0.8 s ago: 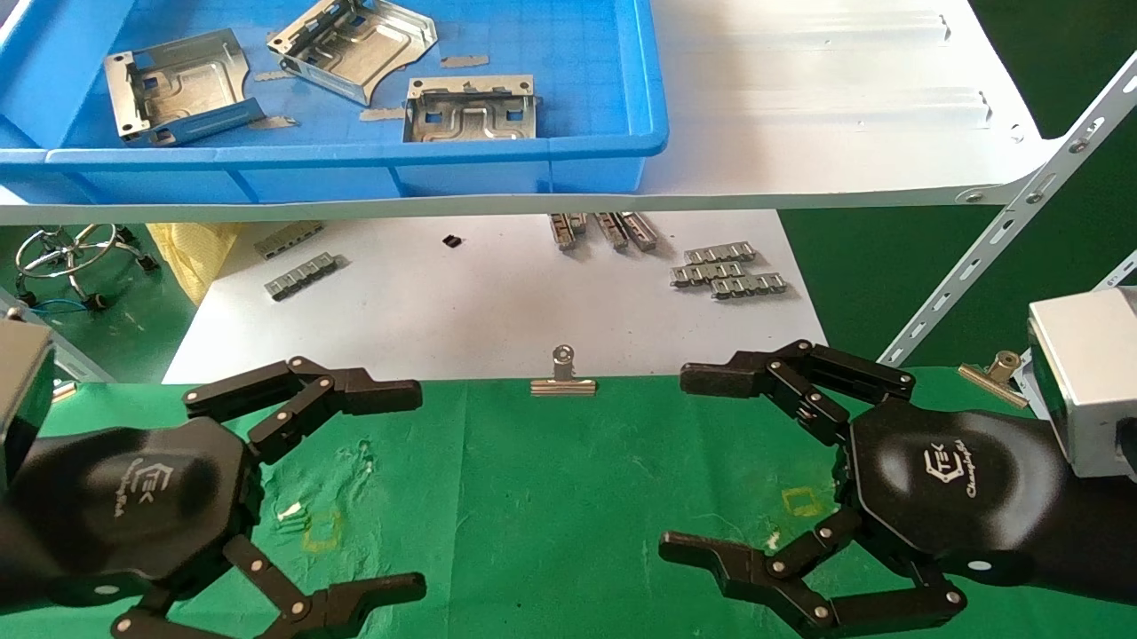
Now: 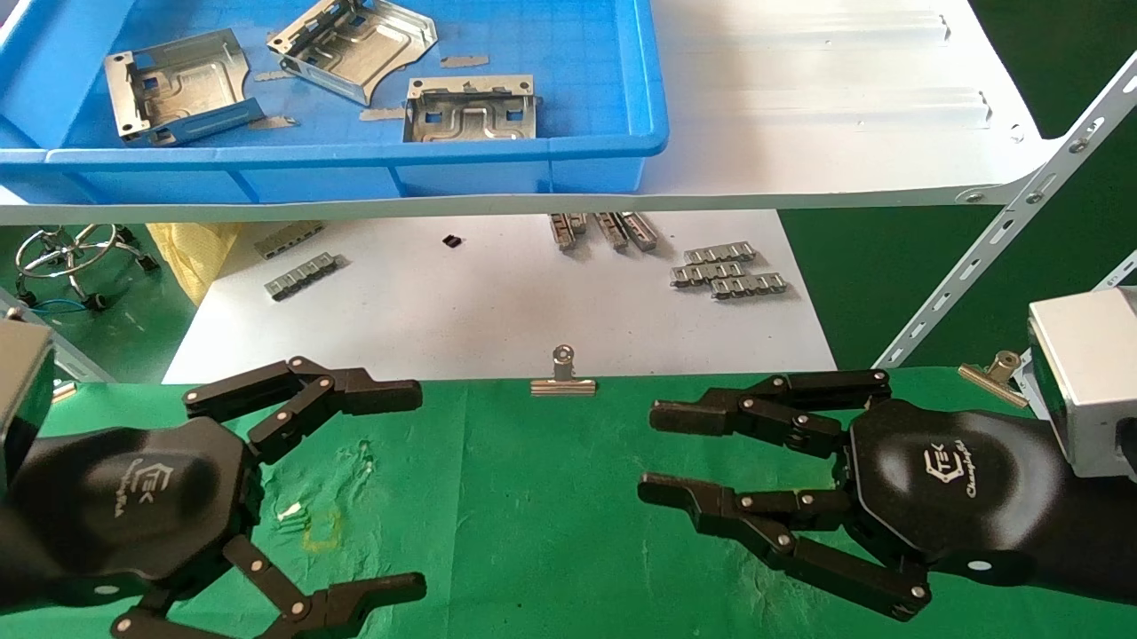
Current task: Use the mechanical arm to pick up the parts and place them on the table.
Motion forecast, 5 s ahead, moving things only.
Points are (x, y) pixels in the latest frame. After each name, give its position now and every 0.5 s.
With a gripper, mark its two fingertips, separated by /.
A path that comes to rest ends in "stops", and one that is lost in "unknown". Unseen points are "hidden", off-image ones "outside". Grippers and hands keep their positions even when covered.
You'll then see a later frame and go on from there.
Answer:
stamped metal bracket: (353, 46) (353, 46) (353, 46) (353, 46) (353, 46) (353, 46) (353, 44) (362, 16) (397, 59) (411, 170) (338, 435)
robot's left gripper: (420, 562)/(415, 404) (420, 563)/(416, 405) (432, 386)/(416, 245) (442, 8)/outside outside (353, 21)/outside (338, 13)/outside outside outside (402, 72)/(397, 53) (366, 361)/(366, 346)
robot's right gripper: (649, 496)/(655, 413) (645, 464)/(647, 441) (645, 456)/(646, 448) (645, 456)/(646, 448) (645, 458)/(646, 446) (646, 478)/(650, 428) (658, 520)/(665, 396) (673, 548)/(681, 379) stops

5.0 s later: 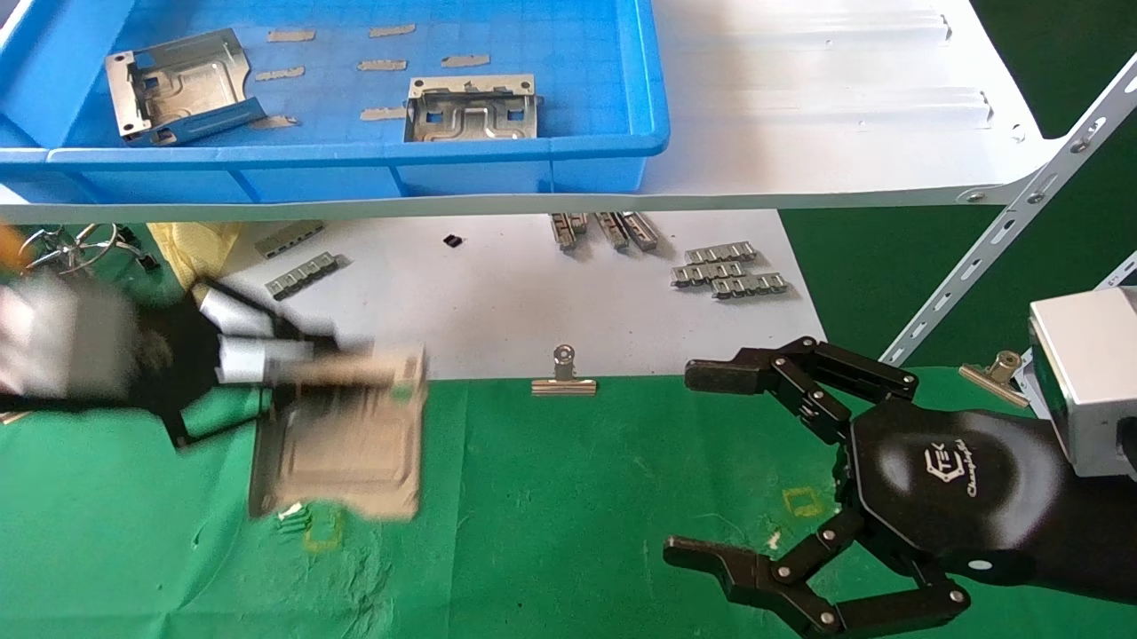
stamped metal bracket: (338, 435) (314, 517) (318, 538) stops
robot's left gripper: (366, 361)/(366, 346) (341, 465)/(343, 453) (331, 487)/(334, 472) (337, 463)/(337, 428) (327, 473)/(310, 415) (346, 475)/(326, 398) (379, 468)/(360, 382) (400, 477)/(385, 373) (414, 521)/(406, 386) (421, 577)/(418, 412) (420, 568)/(416, 407)

